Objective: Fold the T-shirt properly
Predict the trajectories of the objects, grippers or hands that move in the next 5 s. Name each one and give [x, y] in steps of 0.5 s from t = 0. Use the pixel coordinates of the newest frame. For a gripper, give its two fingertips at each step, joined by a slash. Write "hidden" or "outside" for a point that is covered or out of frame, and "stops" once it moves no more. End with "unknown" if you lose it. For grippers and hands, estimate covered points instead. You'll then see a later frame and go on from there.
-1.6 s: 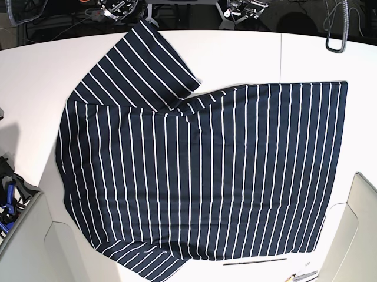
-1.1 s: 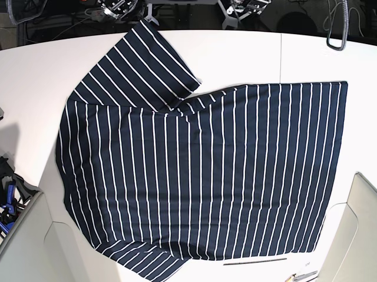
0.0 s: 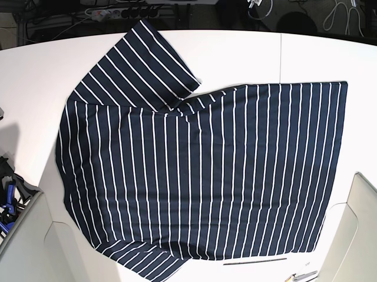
robot's left gripper: outside outside [289, 10]/[288, 9] [299, 30]/[298, 30] [306, 35]/[289, 31] [306, 36]/[289, 32] [323, 43]/[303, 39] [345, 58]/[326, 57] [357, 79]/[339, 77] [374, 96]/[356, 100] [369, 91]/[354, 96]
robot's right gripper: outside outside outside/[123, 0] [101, 43]/[100, 43] [104, 51]/[85, 53] [119, 46]/[101, 47] [119, 47]/[102, 47] [126, 50]/[109, 49] [150, 50]/[133, 50] [140, 49]/[139, 49] [143, 55]/[143, 55]

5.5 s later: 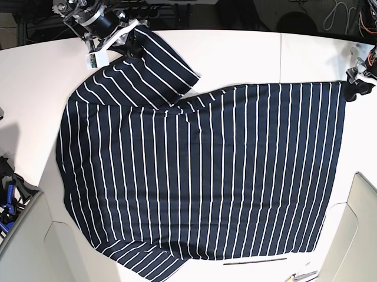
navy white-striped T-shirt: [194, 162] [194, 162] [194, 162] [194, 162] [195, 163] [195, 168] [196, 179] [197, 191] [198, 199] stops
robot's left gripper: [359, 93]/[345, 99] [347, 87]/[334, 91] [342, 89]/[329, 93] [335, 89]/[335, 90] [336, 92]/[335, 92] [351, 108]/[350, 108] [355, 130]/[353, 130] [346, 151]/[344, 151] [342, 175]/[341, 175] [340, 184]/[339, 184] [341, 180]/[338, 180]
robot's right gripper: [143, 55]/[143, 55] [143, 55]/[143, 56] [143, 56]/[143, 56] [145, 56]/[145, 56] [147, 56]/[147, 56] [137, 75]/[137, 76] [116, 122]/[116, 122] [101, 171]/[101, 171] [93, 213]/[92, 213] [106, 210]/[105, 210] [104, 200]/[103, 200]

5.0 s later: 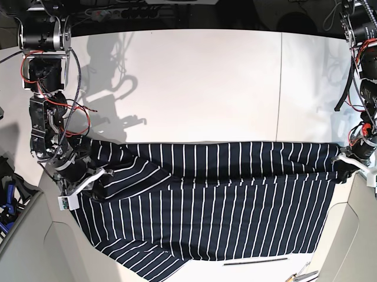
navy white-striped T-shirt: [198, 200] [197, 200] [197, 200] [197, 200] [197, 200] [197, 200] [197, 200] [197, 200] [198, 197] [198, 181] [199, 162]
robot's left gripper: [341, 180]/[338, 180] [345, 173]/[330, 176] [353, 166]/[341, 172] [348, 156]/[334, 164] [346, 153]/[331, 161] [346, 150]/[331, 161] [338, 151]/[324, 162] [327, 155]/[326, 156] [328, 159]/[327, 159] [336, 145]/[334, 145] [341, 115]/[339, 115]
robot's right gripper: [104, 200]/[103, 200] [109, 188]/[95, 188] [63, 187]/[51, 181] [50, 155]/[41, 147] [65, 150]/[56, 142] [77, 156]/[70, 148] [92, 157]/[84, 150] [91, 154]/[91, 154] [89, 148]/[89, 147] [84, 126]/[83, 125] [86, 98]/[85, 98]

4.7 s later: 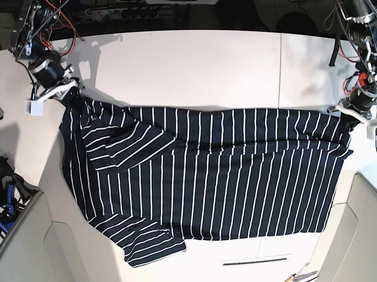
navy white-striped T-shirt: [199, 173] [199, 155] [194, 143] [189, 134] [186, 130] stops
robot's left gripper: [341, 134]/[340, 134] [343, 111]/[342, 111] [342, 98]/[341, 98] [338, 92]/[336, 92] [336, 86]/[335, 86] [336, 79]/[330, 80] [362, 83]/[352, 85] [366, 85]/[352, 88] outside/[363, 111] [376, 134]/[363, 138] [355, 165]/[342, 168]
robot's right gripper: [83, 115]/[83, 115] [81, 89]/[80, 89] [58, 82]/[58, 82] [53, 68]/[53, 68] [53, 67]/[52, 67] [56, 68]/[45, 64] [23, 81]/[12, 76] [4, 135]/outside [32, 173]/[21, 167] [43, 186]/[32, 177] [44, 182]/[34, 174]

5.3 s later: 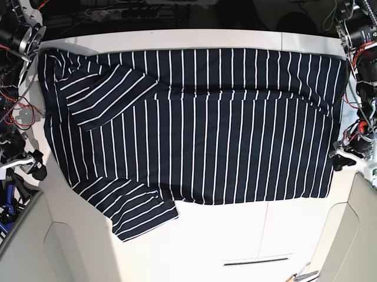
robot's left gripper: [346, 167]/[333, 172] [342, 166]/[329, 171] [333, 168]/[320, 173] [330, 174]/[317, 179] [336, 173]/[322, 179] [335, 173]/[322, 180] [326, 177]/[313, 183] [320, 181]/[317, 182] [321, 183]/[320, 183] [323, 189]/[323, 189] [340, 191]/[340, 191]
robot's right gripper: [44, 181]/[33, 173] [57, 180]/[46, 172] [79, 178]/[68, 172] [81, 178]/[69, 172] [77, 177]/[65, 171] [77, 177]/[65, 171] [88, 176]/[75, 172] [91, 174]/[85, 172] [81, 177]/[80, 177] [82, 181]/[81, 181] [83, 182]/[82, 182]

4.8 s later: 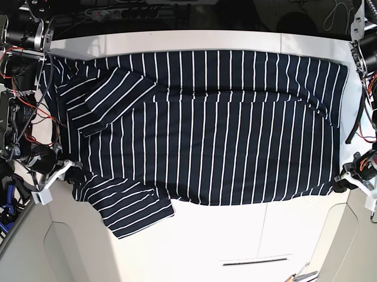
navy white-striped T-shirt: [189, 131] [188, 122] [186, 112] stops
robot's left gripper: [334, 191]/[333, 191] [343, 169]/[343, 170] [339, 158]/[338, 158] [338, 144]/[338, 144] [339, 140]/[330, 138] [355, 168]/[342, 167] [340, 173]/[328, 174] [330, 160]/[317, 163] [320, 160]/[306, 161] [318, 160]/[305, 161] [313, 159]/[308, 160]
robot's right gripper: [82, 182]/[81, 182] [74, 171]/[73, 170] [59, 147]/[58, 147] [62, 148]/[46, 146] [53, 157]/[37, 155] [54, 178]/[40, 172] [75, 187]/[60, 183] [80, 176]/[64, 172] [86, 178]/[71, 174] [101, 180]/[86, 176] [102, 177]/[97, 176]

